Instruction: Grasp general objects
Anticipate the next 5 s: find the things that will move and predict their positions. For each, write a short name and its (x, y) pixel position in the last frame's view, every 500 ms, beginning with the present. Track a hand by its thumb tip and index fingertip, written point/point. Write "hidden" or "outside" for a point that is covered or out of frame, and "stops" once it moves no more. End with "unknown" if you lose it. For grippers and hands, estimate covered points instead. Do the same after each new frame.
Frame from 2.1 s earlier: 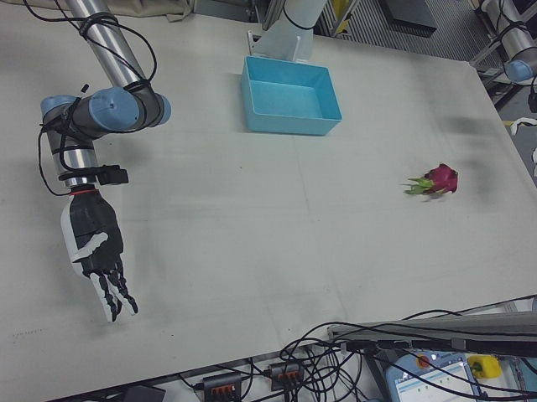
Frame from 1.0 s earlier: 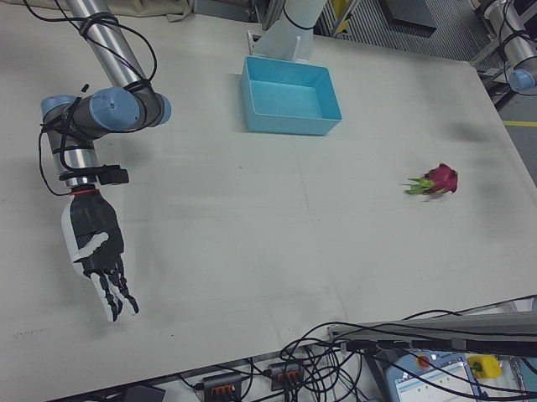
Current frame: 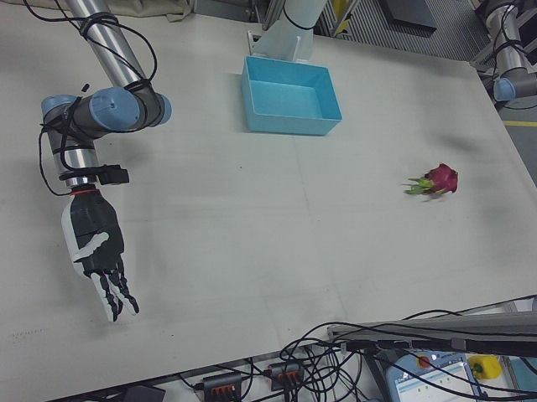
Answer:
right robot hand: outside outside outside (482, 129)/(496, 179) (478, 134)/(491, 173) (473, 140)/(485, 166) (468, 139)/(480, 166) (463, 137)/(475, 168) (462, 141)/(470, 169) (460, 145)/(466, 171) (456, 149)/(462, 175)

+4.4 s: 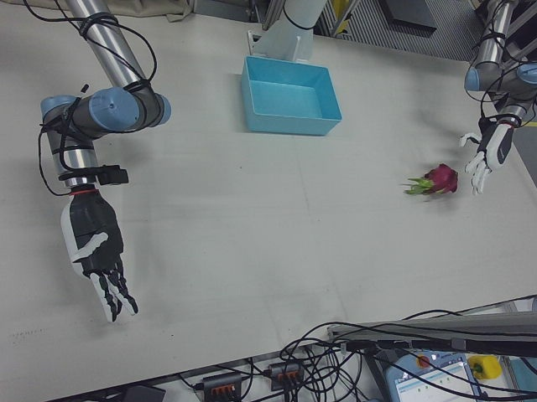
pink dragon fruit: (435, 180) (435, 180) (435, 180) (435, 180) (435, 180) (435, 180) (436, 180) (436, 180) (437, 180) (440, 177) (444, 173)
right robot hand: (461, 145)/(467, 171) (457, 148)/(462, 175) (452, 152)/(458, 178) (448, 155)/(453, 182) (446, 157)/(451, 184) (444, 158)/(448, 185) (443, 160)/(445, 185) (442, 160)/(441, 185) (442, 161)/(437, 184) (441, 160)/(439, 180) (441, 158)/(444, 173)

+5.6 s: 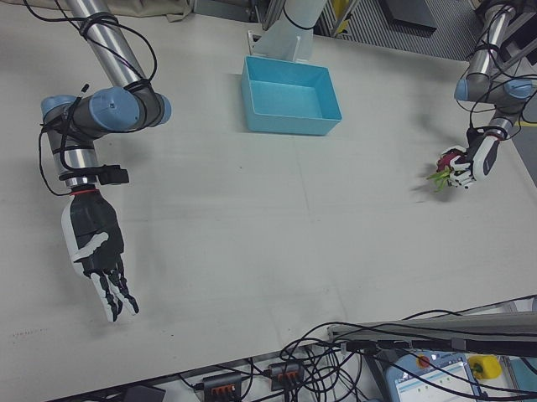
pink dragon fruit: (449, 168) (458, 155) (457, 137) (449, 114) (439, 93) (412, 94) (386, 88) (361, 74) (340, 62) (332, 54) (319, 64)
right robot hand: (441, 156)/(451, 165) (450, 142)/(463, 153) (451, 123)/(463, 136) (445, 100)/(455, 114) (438, 79)/(445, 95) (414, 80)/(418, 96) (390, 75)/(391, 91) (366, 63)/(366, 79) (347, 53)/(343, 69) (349, 52)/(327, 67) (374, 79)/(355, 99)

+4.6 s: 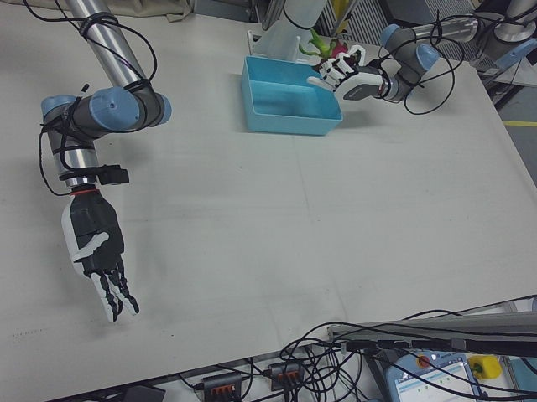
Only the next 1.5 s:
pink dragon fruit: (331, 52) (315, 69) (299, 85) (284, 100)
right robot hand: (349, 52)/(323, 66) (383, 88)/(365, 110) (417, 124)/(408, 155) (446, 155)/(445, 193)

